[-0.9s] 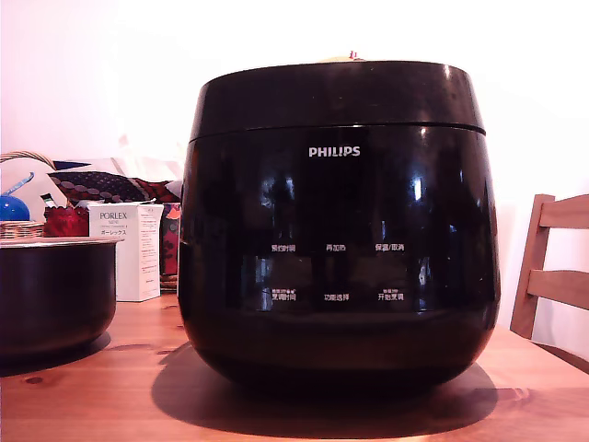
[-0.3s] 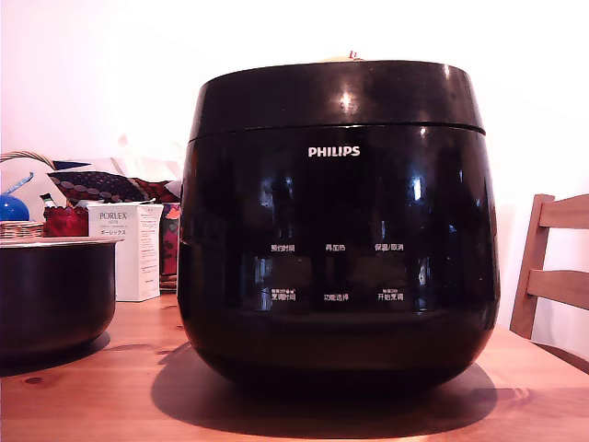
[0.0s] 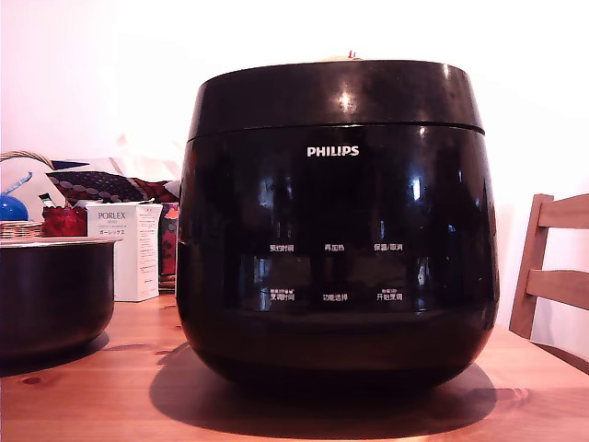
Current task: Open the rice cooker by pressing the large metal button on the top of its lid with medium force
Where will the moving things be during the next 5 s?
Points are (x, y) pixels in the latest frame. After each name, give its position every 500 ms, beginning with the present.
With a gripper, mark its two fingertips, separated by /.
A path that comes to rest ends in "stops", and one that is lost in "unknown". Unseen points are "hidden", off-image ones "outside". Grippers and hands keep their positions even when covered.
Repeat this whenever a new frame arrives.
black robot gripper: outside outside (66, 0)/(62, 4) (176, 0)/(168, 2) (289, 14)/(283, 23) (331, 33)/(326, 43) (353, 52)/(346, 60) (364, 65)/(357, 71) (355, 65)/(347, 72) (351, 66)/(344, 73) (347, 67)/(340, 73)

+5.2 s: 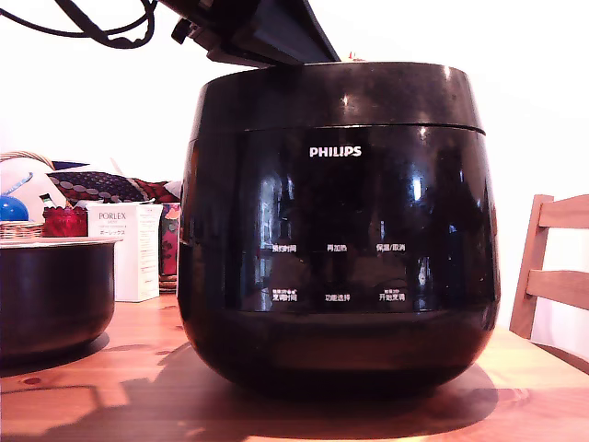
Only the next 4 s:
black rice cooker lid: (337, 97) (337, 97) (337, 92) (337, 85) (336, 78) (336, 65) (335, 59) (331, 52) (329, 55)
black robot gripper: (345, 67)/(338, 74) (342, 68)/(335, 74) (346, 57)/(338, 64) (334, 45)/(325, 53) (305, 31)/(296, 39) outside outside outside outside

